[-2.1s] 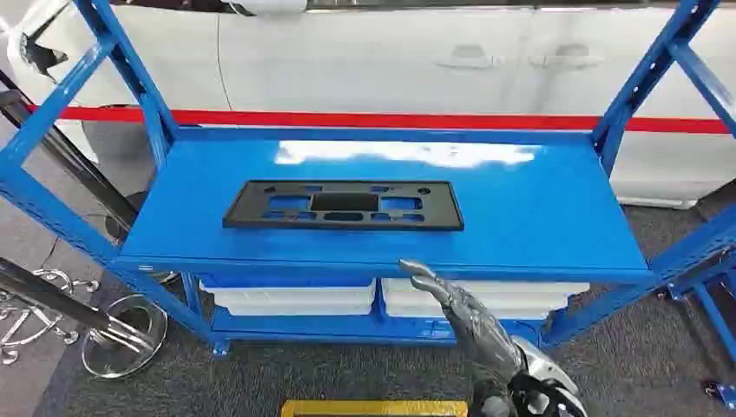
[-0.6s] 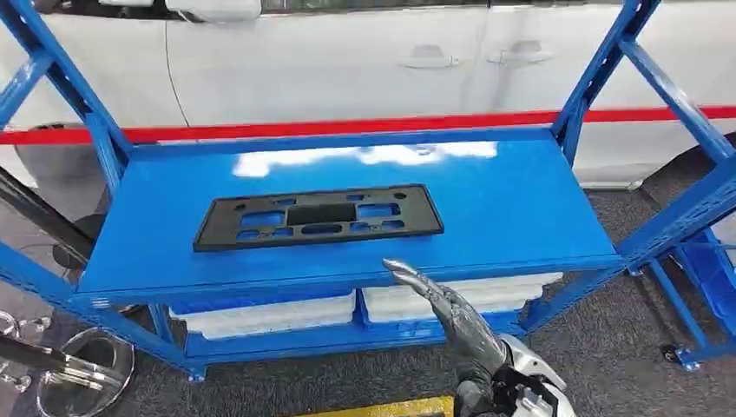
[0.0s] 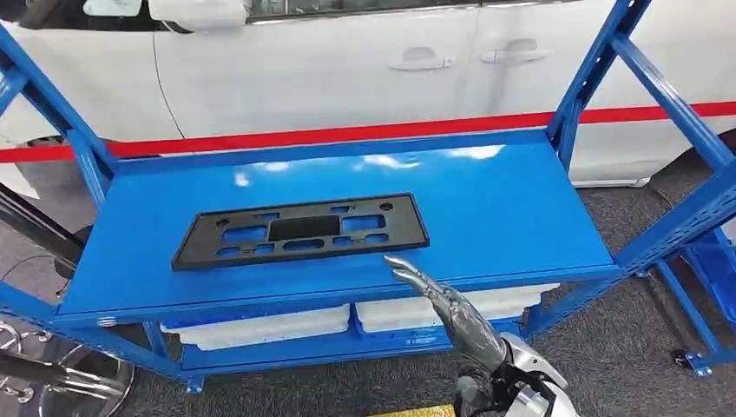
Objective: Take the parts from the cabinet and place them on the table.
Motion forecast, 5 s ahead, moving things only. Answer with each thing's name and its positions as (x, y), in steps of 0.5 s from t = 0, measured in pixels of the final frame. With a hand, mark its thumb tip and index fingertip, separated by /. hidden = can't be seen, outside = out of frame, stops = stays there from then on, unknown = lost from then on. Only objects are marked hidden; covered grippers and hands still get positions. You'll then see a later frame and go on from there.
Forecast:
black license plate holder: (302, 229) (297, 232) (291, 234) (288, 238) (286, 241) (290, 242) (289, 244) (290, 240) (295, 237) (288, 212) (329, 232)
silver five-fingered robot hand: (393, 272)/(384, 257) (345, 260)/(328, 240) (297, 248)/(272, 223) (289, 252)/(263, 226) (290, 260)/(265, 234) (294, 264)/(271, 238) (305, 262)/(291, 243) (313, 257)/(305, 242) (316, 253)/(308, 240) (328, 240)/(320, 222) (361, 270)/(349, 249)

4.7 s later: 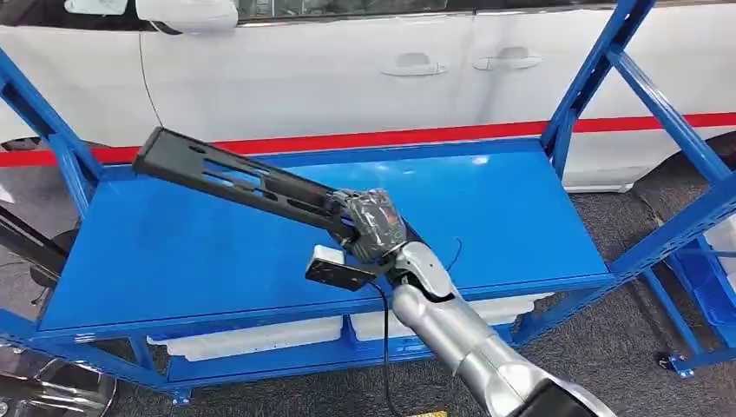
black license plate holder: (282, 195) (361, 257) (417, 335) (434, 403) (395, 413) (351, 414) (339, 414) (339, 414) (341, 413) stops
silver five-fingered robot hand: (336, 232)/(328, 210) (377, 296)/(364, 275) (400, 353)/(380, 336) (399, 395)/(376, 384) (404, 414)/(383, 407) (409, 414)/(387, 411) (411, 415)/(389, 414) (411, 415)/(390, 414) (413, 414)/(392, 413) stops

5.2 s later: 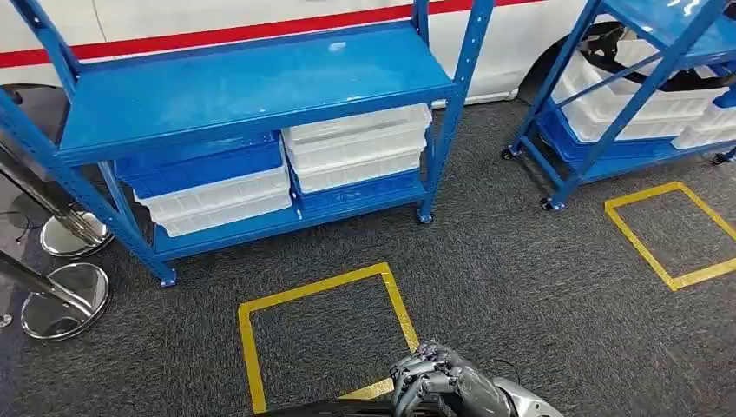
black license plate holder: (345, 412) (350, 409) (345, 408) (343, 407) (332, 410) (322, 414) (339, 410) (339, 408) (337, 409) (331, 411) (325, 411)
silver five-fingered robot hand: (419, 414)/(398, 412) (415, 411)/(393, 411) (406, 412)/(384, 411) (406, 412)/(384, 411) (403, 414)/(382, 413) (401, 415)/(381, 415) (386, 414)/(365, 412) (387, 412)/(365, 412) (386, 413)/(365, 413) (381, 414)/(360, 414) (376, 414)/(355, 414)

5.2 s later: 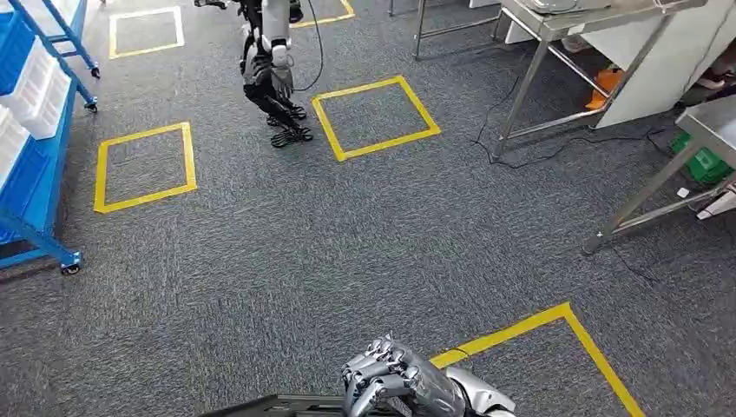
black license plate holder: (322, 411) (322, 415) (363, 415) (345, 415) (322, 413) (322, 411) (324, 411) (328, 411) (328, 411) (328, 407) (324, 403)
silver five-fingered robot hand: (374, 414)/(353, 414) (376, 415)/(354, 415) (375, 415)/(354, 415) (375, 415)/(354, 415) (375, 414)/(353, 414) (375, 414)/(353, 414) (378, 414)/(357, 414) (383, 415)/(362, 415) (384, 415)/(363, 415) (384, 410)/(362, 408) (386, 404)/(364, 399)

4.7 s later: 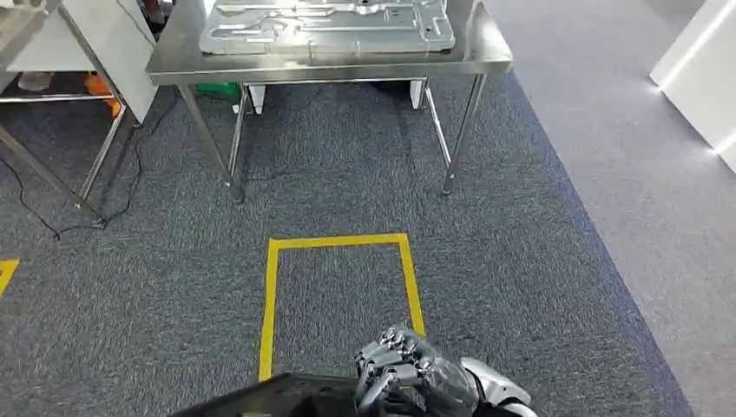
silver five-fingered robot hand: (384, 408)/(361, 404) (388, 401)/(366, 395) (388, 402)/(366, 396) (388, 402)/(366, 396) (389, 402)/(367, 397) (389, 403)/(367, 397) (388, 403)/(367, 397) (387, 402)/(366, 397) (386, 399)/(365, 393) (382, 393)/(359, 387) (388, 392)/(365, 386)

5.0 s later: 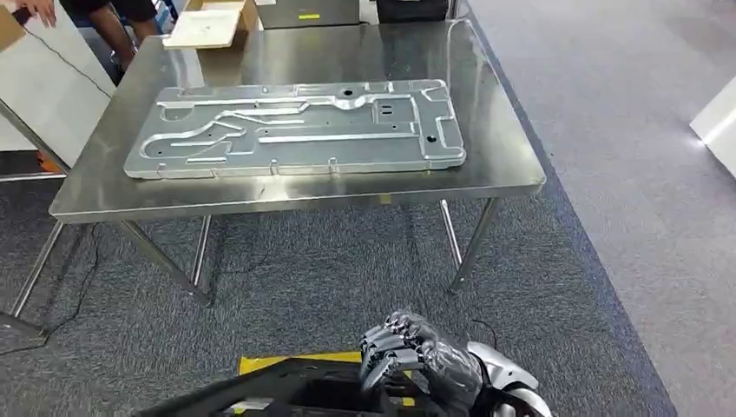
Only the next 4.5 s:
black license plate holder: (324, 396) (326, 393) (350, 359) (405, 277) (460, 196) (456, 177) (451, 158) (440, 151) (387, 187) (355, 208)
silver five-fingered robot hand: (388, 392)/(365, 386) (391, 389)/(368, 383) (412, 369)/(389, 360) (459, 323)/(436, 307) (506, 276)/(483, 253) (495, 236)/(476, 213) (484, 196)/(470, 172) (468, 175)/(455, 151) (410, 202)/(398, 182) (375, 219)/(363, 200)

